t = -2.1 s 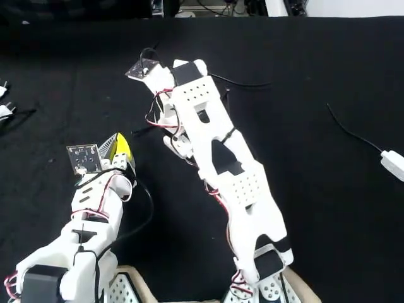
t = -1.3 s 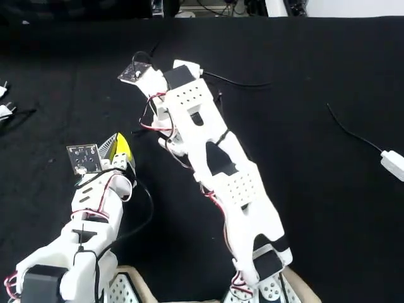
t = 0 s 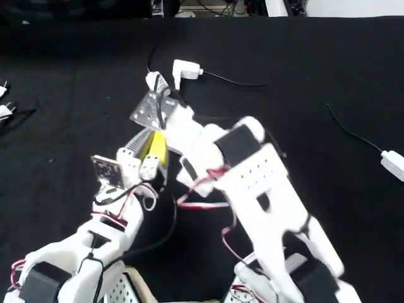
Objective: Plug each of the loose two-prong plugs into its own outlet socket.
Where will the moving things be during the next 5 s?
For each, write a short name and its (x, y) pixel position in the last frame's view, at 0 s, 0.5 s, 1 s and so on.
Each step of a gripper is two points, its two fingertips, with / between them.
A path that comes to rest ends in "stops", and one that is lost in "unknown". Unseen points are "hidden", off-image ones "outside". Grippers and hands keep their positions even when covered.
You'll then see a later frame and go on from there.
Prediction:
left gripper: (157, 125)/(152, 126) (172, 134)/(167, 133) (171, 133)/(166, 132) (169, 132)/(165, 131) (166, 131)/(162, 130) (156, 128)/(151, 127) (136, 129)/(133, 129) (116, 134)/(114, 135) stops
right gripper: (177, 150)/(184, 143) (176, 147)/(182, 141) (175, 145)/(181, 138) (174, 143)/(181, 135) (174, 140)/(181, 133) (176, 137)/(182, 130) (179, 133)/(185, 127) (180, 126)/(187, 122) (182, 121)/(189, 119) (186, 118)/(194, 118) (185, 116)/(193, 116)

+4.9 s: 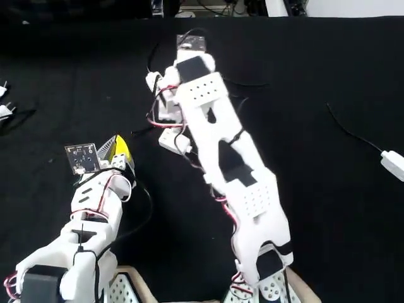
left gripper: (118, 134)/(116, 135) (115, 137)/(112, 138) (112, 140)/(109, 140) (108, 141)/(105, 141) stops
right gripper: (186, 116)/(194, 116) (183, 118)/(190, 119) (180, 120)/(187, 122) (178, 122)/(185, 125) (176, 125)/(184, 127) (175, 127)/(183, 129) (182, 126)/(189, 129) (182, 127)/(190, 130) (186, 134)/(194, 133) (184, 155)/(189, 147) (184, 157)/(189, 150)

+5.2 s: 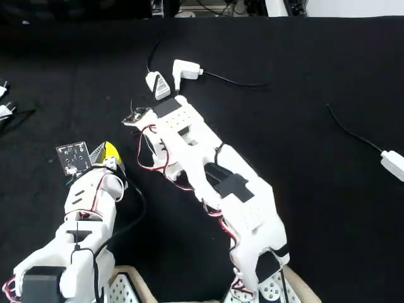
left gripper: (107, 141)/(105, 142) (107, 141)/(105, 142) (107, 141)/(105, 142) (107, 141)/(105, 142) (114, 137)/(111, 138) (121, 133)/(118, 133) (139, 129)/(135, 129) (149, 132)/(145, 132) (157, 137)/(154, 136) (158, 141)/(155, 141) (151, 138)/(140, 138)
right gripper: (184, 158)/(189, 150) (186, 156)/(191, 149) (187, 155)/(192, 148) (188, 153)/(193, 146) (183, 156)/(188, 149) (177, 159)/(182, 152) (172, 160)/(177, 153) (169, 157)/(175, 150) (167, 154)/(172, 147) (163, 150)/(168, 143) (158, 150)/(163, 143)

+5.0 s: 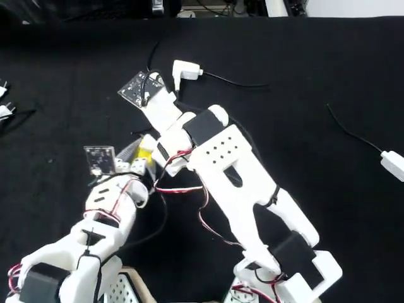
left gripper: (151, 138)/(140, 138) (135, 136)/(127, 136) (119, 134)/(114, 135) (104, 133)/(101, 134) (104, 133)/(101, 134) (104, 133)/(101, 134) (104, 133)/(101, 134) (104, 133)/(101, 134) (116, 126)/(113, 127) (137, 128)/(133, 128) (157, 140)/(152, 139)
right gripper: (158, 150)/(163, 143) (167, 160)/(173, 153) (177, 170)/(182, 163) (187, 179)/(192, 172) (191, 181)/(196, 174) (194, 182)/(199, 175) (195, 182)/(201, 175) (193, 178)/(199, 171) (183, 172)/(189, 165) (178, 169)/(183, 162) (176, 169)/(182, 162)

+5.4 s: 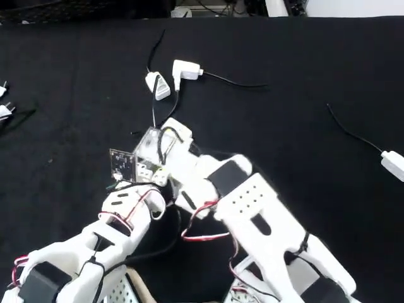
left gripper: (172, 149)/(168, 148) (172, 151)/(168, 149) (170, 149)/(166, 147) (135, 142)/(132, 142) (107, 138)/(105, 138) (108, 138)/(105, 139) (108, 138)/(105, 139) (114, 143)/(111, 143) stops
right gripper: (175, 168)/(181, 161) (175, 160)/(181, 153) (175, 155)/(181, 148) (179, 141)/(184, 134) (182, 129)/(188, 122) (183, 124)/(188, 116) (182, 120)/(186, 112) (180, 121)/(183, 113) (174, 122)/(177, 114) (186, 122)/(190, 114) (194, 122)/(198, 115)

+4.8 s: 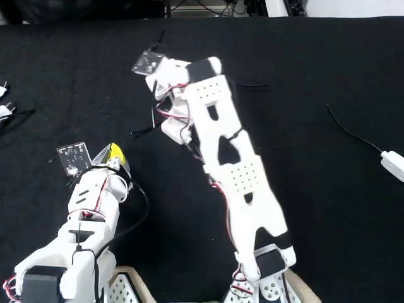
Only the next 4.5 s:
white outlet socket with black cord: (176, 131) (175, 131) hidden hidden hidden hidden (224, 191) stops
right gripper: (194, 122)/(198, 114) (193, 122)/(198, 115) (186, 133)/(191, 126) (194, 132)/(198, 124) (202, 149)/(207, 141) (211, 165)/(216, 158) (219, 182)/(225, 174) (211, 170)/(224, 160) (205, 136)/(217, 126) (203, 113)/(215, 105)

